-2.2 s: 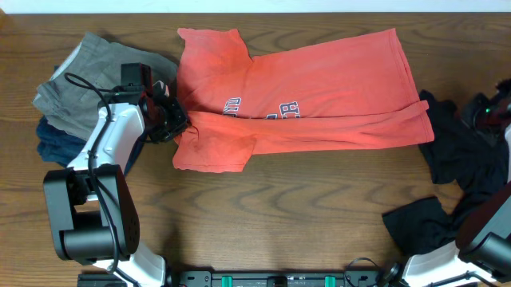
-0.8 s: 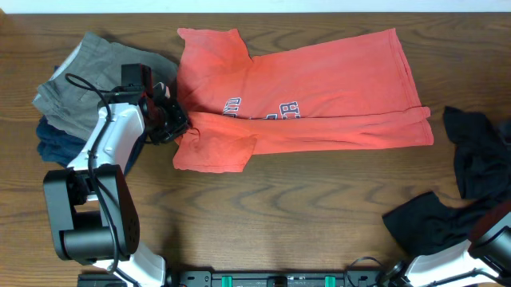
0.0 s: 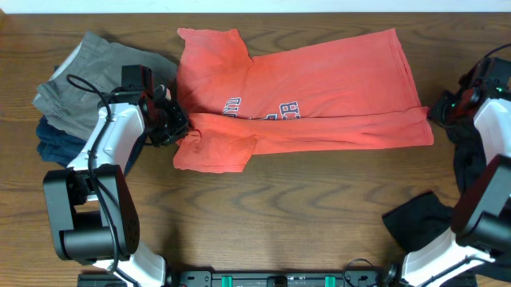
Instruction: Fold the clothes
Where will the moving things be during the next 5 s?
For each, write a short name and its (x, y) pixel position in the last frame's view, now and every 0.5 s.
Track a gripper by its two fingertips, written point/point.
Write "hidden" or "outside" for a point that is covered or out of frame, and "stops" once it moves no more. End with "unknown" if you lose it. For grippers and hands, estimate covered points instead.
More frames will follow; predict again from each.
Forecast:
robot's left gripper: (188, 130)/(192, 128) (188, 130)/(192, 128) (188, 130)/(192, 128) (188, 130)/(192, 128) (188, 130)/(192, 128) (188, 130)/(192, 128) (190, 130)/(193, 128) (200, 107)/(201, 105) (180, 103)/(188, 94) (226, 125)/(239, 119) (231, 135)/(248, 136)
robot's right gripper: (429, 116)/(439, 122) (422, 112)/(432, 118) (424, 110)/(431, 115) (427, 111)/(427, 111) (419, 89)/(420, 90) (415, 112)/(415, 112) (417, 133)/(417, 133) stops

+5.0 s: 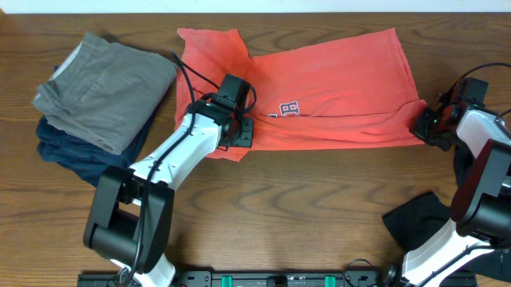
robot's left gripper: (231, 135)/(248, 136) (236, 141)/(253, 143) (242, 136)/(259, 141) (247, 140)/(250, 141) (240, 106)/(241, 107) (223, 105)/(243, 105) (196, 119)/(217, 117) (179, 121)/(199, 116) (195, 116)/(200, 115) (187, 118)/(203, 114) (188, 118)/(194, 117)

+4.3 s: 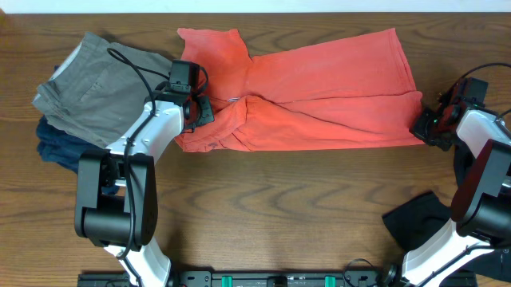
red t-shirt: (297, 96) (297, 96) (297, 96) (297, 96) (297, 96) (297, 96) (295, 100) (293, 128) (297, 152) stops
robot's left gripper: (198, 115)/(199, 115) (181, 118)/(199, 113) (192, 118)/(193, 117) (178, 92)/(182, 91) (179, 149)/(201, 139) (188, 147)/(205, 141) (180, 156)/(181, 156) (172, 186)/(172, 186) (170, 205)/(171, 205) (152, 187)/(176, 177) (180, 122)/(206, 116)
robot's right gripper: (416, 133)/(417, 134) (416, 133)/(417, 134) (416, 133)/(417, 134) (416, 133)/(417, 134) (416, 133)/(417, 134) (416, 134)/(417, 134) (416, 137)/(417, 137) (424, 163)/(424, 163) (438, 185)/(438, 185) (427, 136)/(443, 150) (408, 124)/(427, 135)

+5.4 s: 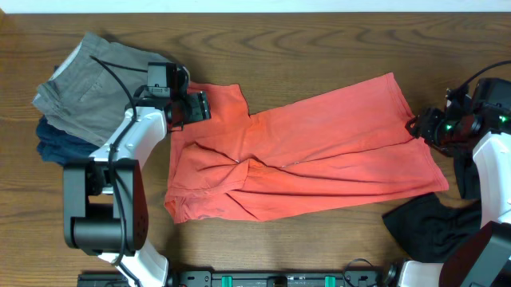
red t-shirt: (297, 155) (297, 155) (297, 155) (298, 156) (299, 157) (300, 158) (302, 163) (304, 173) (305, 181) stops
robot's left gripper: (184, 109)/(208, 103) (178, 99)/(203, 94) (196, 99)/(197, 99) (199, 100)/(200, 100) (203, 107)/(204, 107) (203, 108)/(204, 108) (200, 116)/(201, 115) (198, 155)/(199, 155) (186, 175)/(187, 175) (182, 189)/(182, 188) (178, 191)/(180, 190)
robot's right gripper: (407, 126)/(426, 137) (407, 131)/(425, 142) (410, 127)/(426, 136) (390, 107)/(408, 115) (376, 77)/(397, 81) (386, 77)/(386, 77) (410, 93)/(410, 93) (439, 134)/(439, 134) (445, 143)/(445, 143) (446, 156)/(451, 158) (442, 161)/(449, 164)

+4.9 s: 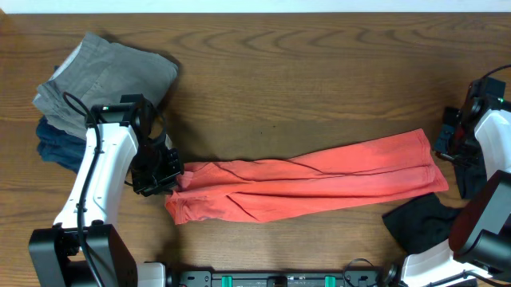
robot's left gripper: (178, 191)/(180, 190) (176, 191)/(180, 189) (192, 163)/(211, 158) (203, 169)/(222, 165) (213, 170)/(215, 170) (247, 167)/(248, 167) (259, 178)/(260, 178) (261, 189)/(267, 189) (231, 172)/(239, 171) (203, 202)/(211, 200) (206, 187)/(219, 184)
robot's right gripper: (446, 159)/(453, 162) (424, 170)/(431, 173) (419, 172)/(427, 177) stops

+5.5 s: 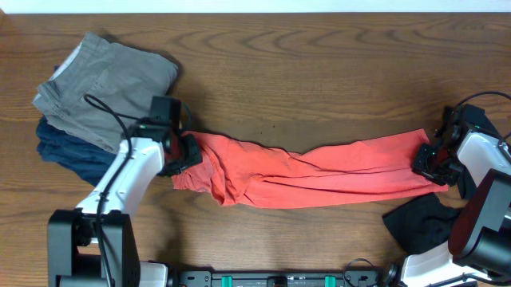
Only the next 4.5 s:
red t-shirt: (310, 172) (311, 172) (311, 172) (311, 172) (311, 172) (311, 172) (311, 172) (311, 172) (305, 167) (300, 164)
robot's left gripper: (183, 164)/(198, 158) (196, 202)/(212, 196) (218, 207)/(235, 203) (236, 188)/(236, 188) (237, 144)/(253, 139) (213, 149)/(227, 146) (211, 175)/(214, 174) (229, 156)/(232, 155) (210, 161)/(216, 158) (202, 159)/(212, 153)
robot's right gripper: (416, 171)/(427, 177) (415, 171)/(427, 177) (415, 171)/(427, 177) (415, 171)/(427, 177) (415, 171)/(427, 177) (415, 171)/(427, 177) (415, 171)/(427, 177) (415, 171)/(427, 177) (413, 163)/(425, 170) (402, 157)/(418, 164)

